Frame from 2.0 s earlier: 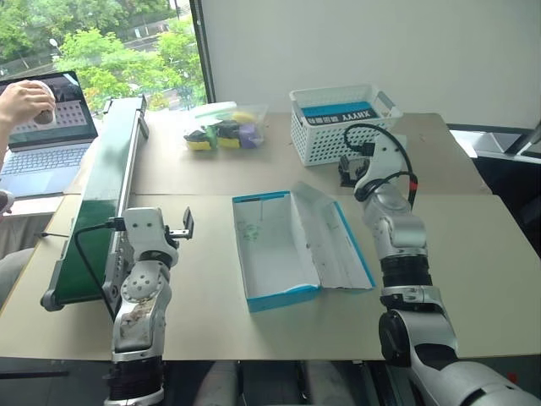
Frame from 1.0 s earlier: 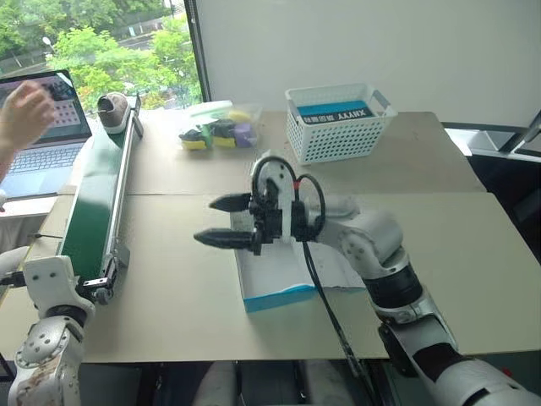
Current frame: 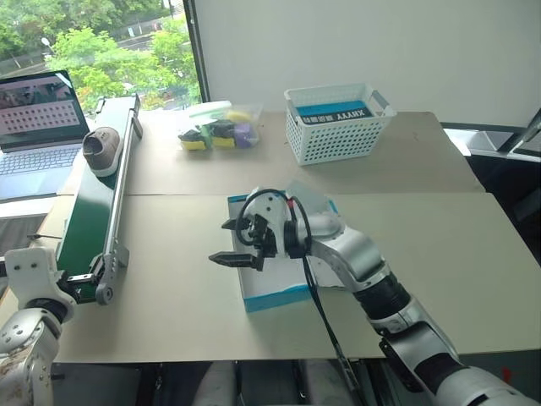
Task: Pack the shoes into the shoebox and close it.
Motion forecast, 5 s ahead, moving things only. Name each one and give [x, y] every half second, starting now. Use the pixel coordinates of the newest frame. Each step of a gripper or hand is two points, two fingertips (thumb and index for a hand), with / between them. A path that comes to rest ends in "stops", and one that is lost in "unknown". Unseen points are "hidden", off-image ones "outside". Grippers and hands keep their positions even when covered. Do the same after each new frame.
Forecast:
grey-brown sneaker with white sole: [102, 151] [96, 174] [90, 201] [83, 231] [81, 240] [98, 173] [228, 182] [231, 176] [234, 173] [276, 173] [277, 207]
left gripper: [53, 253]/[100, 255] [52, 251]/[98, 253] [54, 252]/[101, 254] [57, 251]/[101, 256] [66, 246]/[96, 252] [90, 190]/[119, 192] [216, 196]/[241, 203] [217, 194]/[243, 199] [205, 191]/[246, 202] [202, 223]/[235, 242] [206, 222]/[239, 240]
right gripper: [208, 257]/[221, 227] [209, 259]/[221, 228] [208, 257]/[222, 227] [210, 253]/[224, 223] [211, 249]/[226, 220] [208, 200]/[232, 186] [216, 165]/[225, 173] [224, 165]/[230, 173] [234, 163]/[239, 172] [275, 165]/[279, 172] [271, 197]/[278, 200]

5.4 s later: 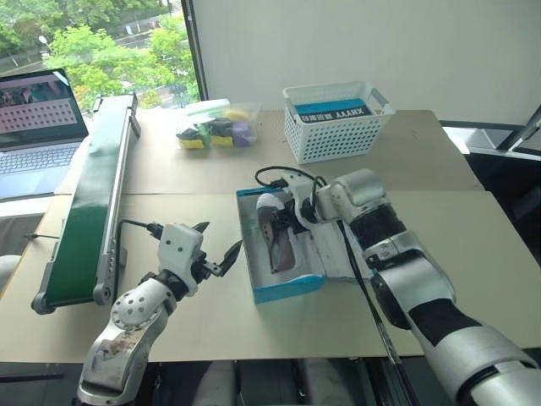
grey-brown sneaker with white sole: hidden hidden hidden [20, 124] [111, 102] [107, 119] [101, 138] [96, 159] [89, 183] [83, 212] [77, 229]
left gripper: [210, 222]/[243, 239] [178, 217]/[215, 230] [103, 217]/[150, 219] [59, 244]/[106, 245] [57, 246]/[105, 249] [58, 245]/[107, 247] [61, 243]/[109, 246] [62, 243]/[110, 245] [62, 243]/[109, 245] [57, 249]/[104, 251] [61, 243]/[98, 246]
right gripper: [268, 223]/[276, 222] [248, 187]/[263, 178] [219, 151]/[241, 134] [224, 239]/[241, 212] [216, 246]/[232, 216] [211, 244]/[230, 216] [214, 243]/[232, 215] [215, 242]/[234, 215] stops
human hand: outside outside outside [7, 129]/[10, 115] [96, 101]/[102, 90] [24, 228]/[29, 235] outside outside outside outside outside

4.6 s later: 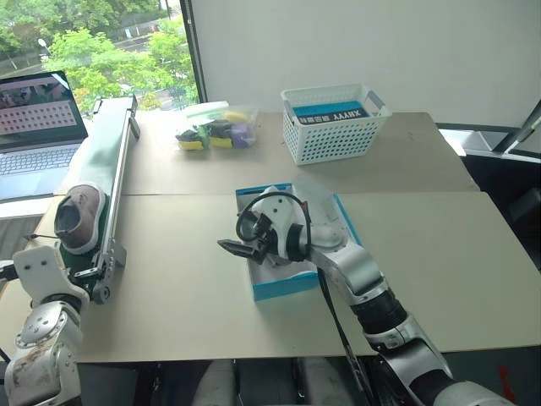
grey-brown sneaker with white sole: [277, 238] [277, 238] [276, 238] [275, 238] [276, 238] [277, 238] [276, 237] [273, 235] [271, 233] [272, 232] [270, 228]
grey-brown sneaker with white sole: [81, 218] [77, 223] [144, 199] [247, 186] [257, 174] [267, 161] [270, 196] [265, 216] [260, 236] [257, 245] [255, 238]
blue shoebox with hinged lid: [297, 239] [297, 239] [296, 239] [295, 239] [295, 239] [296, 239] [295, 238] [289, 236] [284, 234] [283, 232] [283, 227]
left gripper: [56, 250]/[102, 253] [63, 237]/[98, 240] [132, 216]/[159, 219] [222, 212]/[248, 221] [215, 222]/[243, 237] [208, 231]/[239, 253] [206, 238]/[237, 263] [211, 239]/[242, 266] [217, 241]/[247, 268] stops
right gripper: [217, 242]/[236, 215] [218, 240]/[237, 214] [225, 209]/[240, 199] [240, 166]/[247, 175] [253, 159]/[259, 167] [265, 153]/[271, 159] [266, 188]/[271, 191] [259, 211]/[265, 211] [251, 235]/[259, 232] [242, 248]/[258, 238] [233, 205]/[242, 196]

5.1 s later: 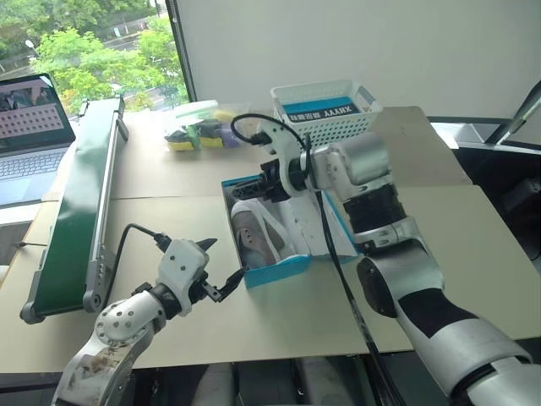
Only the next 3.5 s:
blue shoebox with hinged lid: [282, 226] [286, 225] [288, 225] [286, 224] [281, 219] [270, 220] [265, 228] [266, 229]
left gripper: [217, 239]/[248, 267] [215, 238]/[244, 265] [213, 234]/[242, 261] [211, 233]/[238, 259] [212, 229]/[239, 257] [203, 230]/[232, 255] [192, 232]/[225, 254] [190, 233]/[224, 255]
right gripper: [232, 194]/[238, 185] [279, 206]/[286, 201] [312, 237]/[318, 233] [334, 253]/[340, 249] [331, 221]/[338, 217] [282, 184]/[289, 180] [215, 196]/[224, 198] [212, 217]/[223, 228]

